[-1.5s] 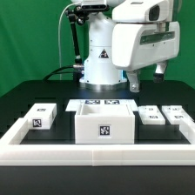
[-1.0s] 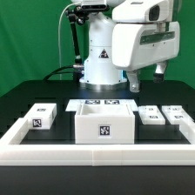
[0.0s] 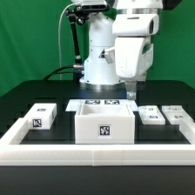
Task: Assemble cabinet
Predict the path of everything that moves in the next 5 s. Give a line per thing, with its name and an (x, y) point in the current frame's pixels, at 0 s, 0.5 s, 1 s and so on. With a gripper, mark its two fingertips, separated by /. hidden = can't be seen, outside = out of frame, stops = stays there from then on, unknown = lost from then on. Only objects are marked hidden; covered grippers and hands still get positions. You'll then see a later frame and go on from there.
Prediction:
gripper: (133, 99)/(140, 90) (131, 102)/(129, 93) (129, 103)/(126, 94) (119, 104)/(116, 95) (115, 107)/(113, 98) (117, 113)/(115, 104) (117, 108)/(116, 101) (117, 112)/(118, 103) (116, 116)/(117, 106) (116, 113)/(117, 110) (117, 111)/(117, 111)

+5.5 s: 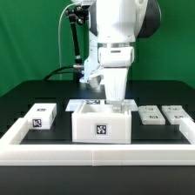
white cabinet body: (103, 122) (126, 127) (128, 128) (151, 131) (160, 132) (163, 133) stops
gripper: (117, 112)/(117, 111) (133, 118)/(133, 117) (136, 118)/(135, 118) (154, 121)/(154, 120) (169, 121)/(169, 120) (170, 123)/(166, 119) (172, 126)/(164, 116) (171, 120)/(163, 111) (170, 104)/(163, 97) (170, 104)/(166, 97) (181, 106)/(176, 98)

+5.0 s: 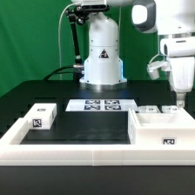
white cabinet door: (177, 115) (177, 115) (177, 115) (179, 115) (179, 114) (175, 109) (165, 103) (163, 104) (164, 104) (163, 104) (162, 104)
gripper: (181, 106)/(176, 98) (182, 113)/(177, 104) (178, 116)/(175, 109) (177, 114)/(177, 112) (177, 113)/(177, 113) (175, 105)/(174, 104) (162, 100)/(162, 100) (161, 101)/(161, 100) (163, 101)/(163, 101) (163, 102)/(162, 101) (161, 103)/(161, 102)

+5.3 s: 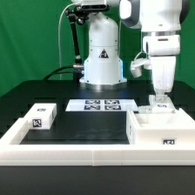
white cabinet door: (162, 105) (160, 105) (163, 103) (162, 103) (161, 103) (162, 103) (162, 104) (162, 104) (164, 104) stops

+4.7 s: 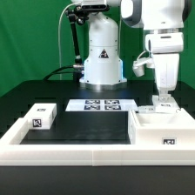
white cabinet door: (165, 104) (165, 105) (165, 106) (167, 109) (171, 113) (175, 116) (178, 120) stops
gripper: (163, 101)/(163, 100) (163, 102)/(163, 102) (162, 103)/(162, 102) (165, 107)/(164, 106) (165, 107)/(164, 106) (171, 113)/(170, 112) (174, 117)/(173, 116) (174, 119)/(172, 116) (176, 122)/(170, 113) (178, 125)/(168, 111) (171, 102)/(163, 92)

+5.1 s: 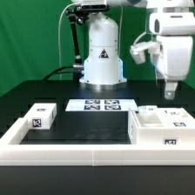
white cabinet door: (152, 115) (152, 115) (152, 115) (152, 115) (152, 115) (152, 115) (152, 115) (152, 116) (151, 114) (148, 106) (143, 102)
gripper: (168, 96)/(160, 87) (165, 95)/(158, 86) (162, 94)/(156, 86) (154, 98)/(149, 89) (154, 105)/(150, 96) (155, 114)/(151, 104) (154, 114)/(151, 107) (153, 112)/(152, 111) (153, 111)/(152, 110) (150, 100)/(150, 100) (143, 96)/(142, 95)

